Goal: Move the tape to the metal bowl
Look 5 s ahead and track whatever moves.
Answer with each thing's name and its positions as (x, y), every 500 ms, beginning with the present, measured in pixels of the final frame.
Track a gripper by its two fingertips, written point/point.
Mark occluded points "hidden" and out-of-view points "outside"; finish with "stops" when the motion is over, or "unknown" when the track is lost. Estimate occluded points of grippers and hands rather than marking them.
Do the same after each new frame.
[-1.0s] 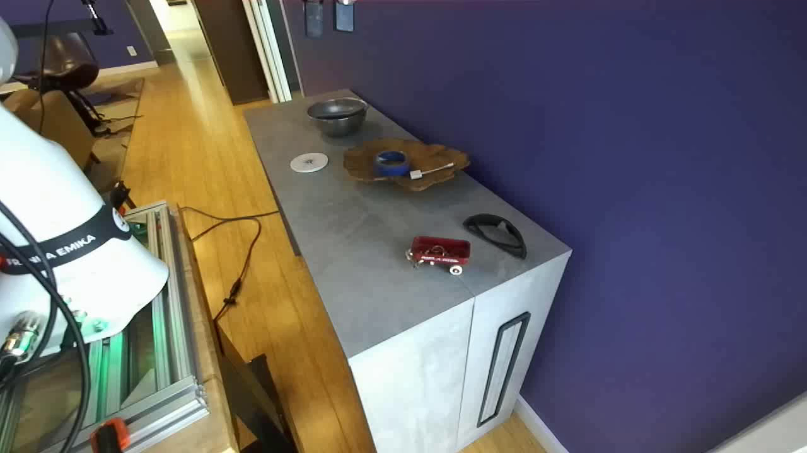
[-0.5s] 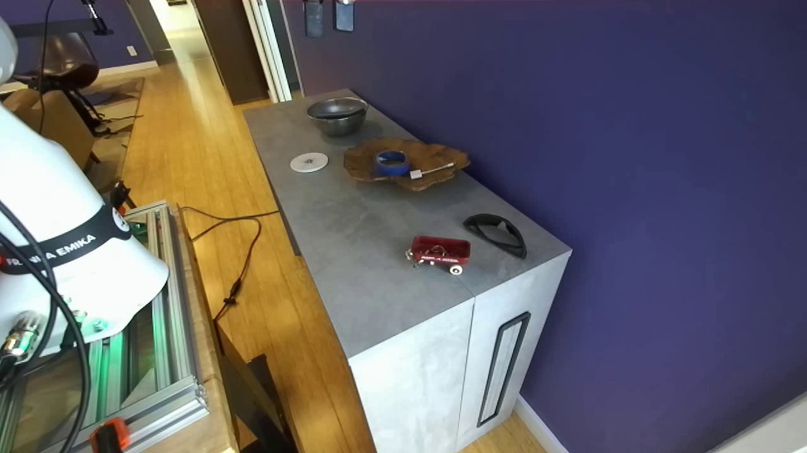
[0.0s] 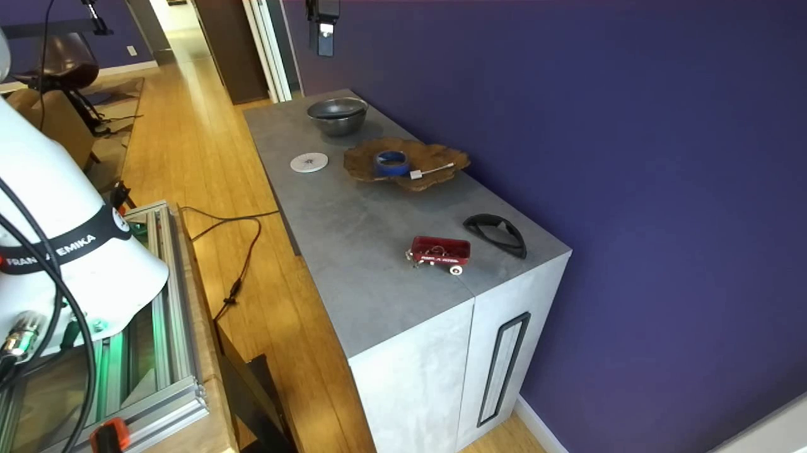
blue tape roll: (392, 164) (392, 164) (392, 164) (392, 164) (392, 164) (392, 164) (392, 164) (392, 162) (392, 160) (383, 116) (318, 87)
gripper: (327, 56)/(320, 51) (362, 101)/(356, 93) (361, 136)/(356, 129) (370, 146)/(364, 128) (376, 161)/(370, 140) (384, 164)/(380, 142) (383, 173)/(382, 152) (386, 173)/(387, 161) (390, 171)/(391, 168) (388, 127)/(387, 124) (328, 94)/(326, 92)

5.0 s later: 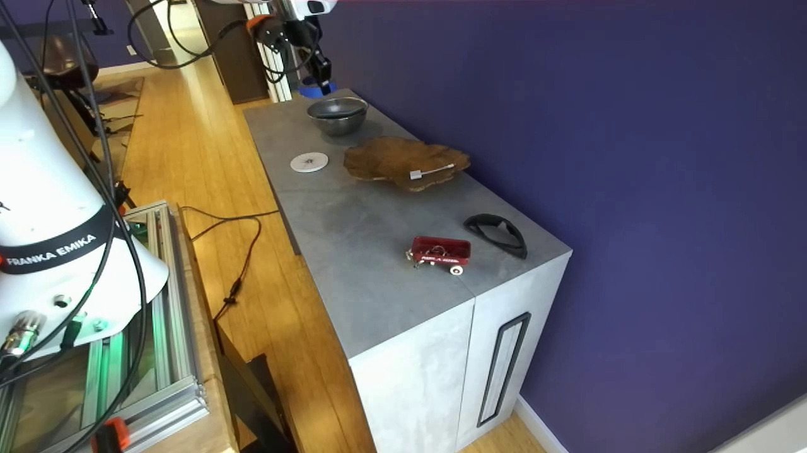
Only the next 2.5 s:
blue tape roll: (318, 87) (313, 80) (308, 74) (318, 98) (329, 107) (334, 109)
gripper: (328, 94)/(326, 92) (330, 100)/(328, 99) (320, 75)/(317, 74) (328, 97)/(326, 96) (341, 103)/(335, 99) (351, 85)/(336, 76)

